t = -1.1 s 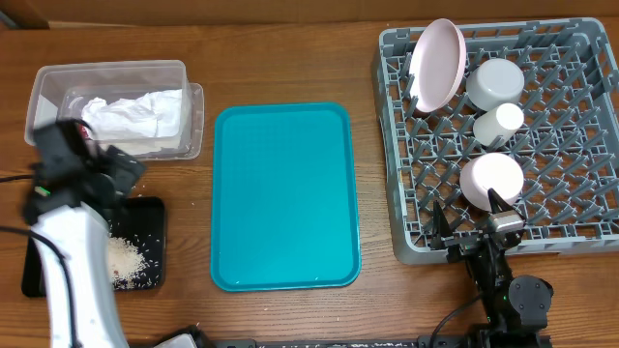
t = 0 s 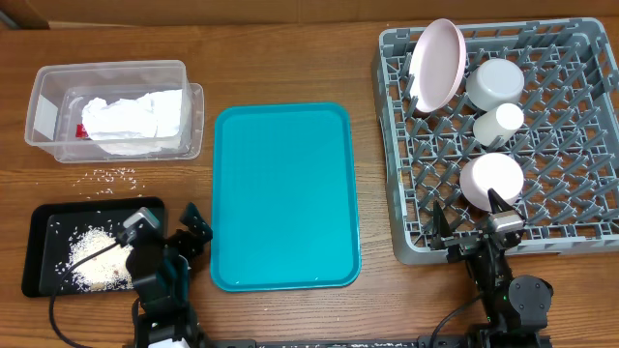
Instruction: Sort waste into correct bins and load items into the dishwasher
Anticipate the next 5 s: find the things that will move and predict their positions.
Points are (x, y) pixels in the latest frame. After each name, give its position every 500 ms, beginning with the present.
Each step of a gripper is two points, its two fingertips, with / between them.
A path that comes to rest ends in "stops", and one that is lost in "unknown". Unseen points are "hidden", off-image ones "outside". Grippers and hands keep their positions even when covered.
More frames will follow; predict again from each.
robot's left gripper: (157, 229)/(192, 206) (166, 233)/(205, 213) (173, 216)/(219, 209) (176, 206)/(226, 206) stops

